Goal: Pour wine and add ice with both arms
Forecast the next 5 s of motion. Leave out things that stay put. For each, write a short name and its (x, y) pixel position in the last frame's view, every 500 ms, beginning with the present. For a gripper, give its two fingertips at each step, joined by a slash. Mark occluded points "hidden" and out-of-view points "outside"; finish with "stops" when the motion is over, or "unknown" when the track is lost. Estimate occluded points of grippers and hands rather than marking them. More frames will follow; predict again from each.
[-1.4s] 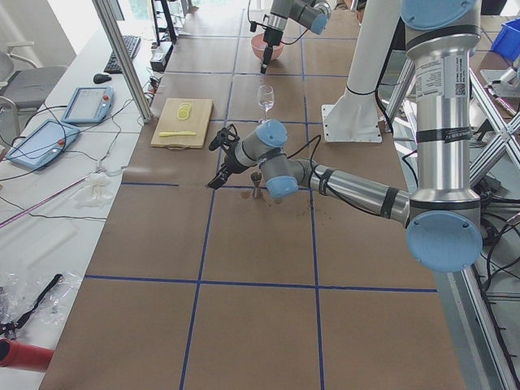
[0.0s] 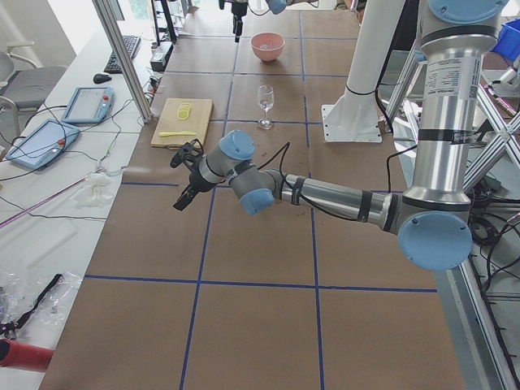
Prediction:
robot's left gripper: (177, 205)/(191, 187) (174, 218)/(187, 199) (184, 233)/(195, 212) (187, 250)/(202, 228) (194, 269)/(207, 243) (210, 287)/(221, 259) (212, 287)/(222, 259) stops
robot's right gripper: (238, 45)/(236, 37) (235, 32)/(232, 24) (239, 24)/(235, 15) (243, 18)/(240, 11) (245, 17)/(243, 10) (247, 15)/(247, 8) stops

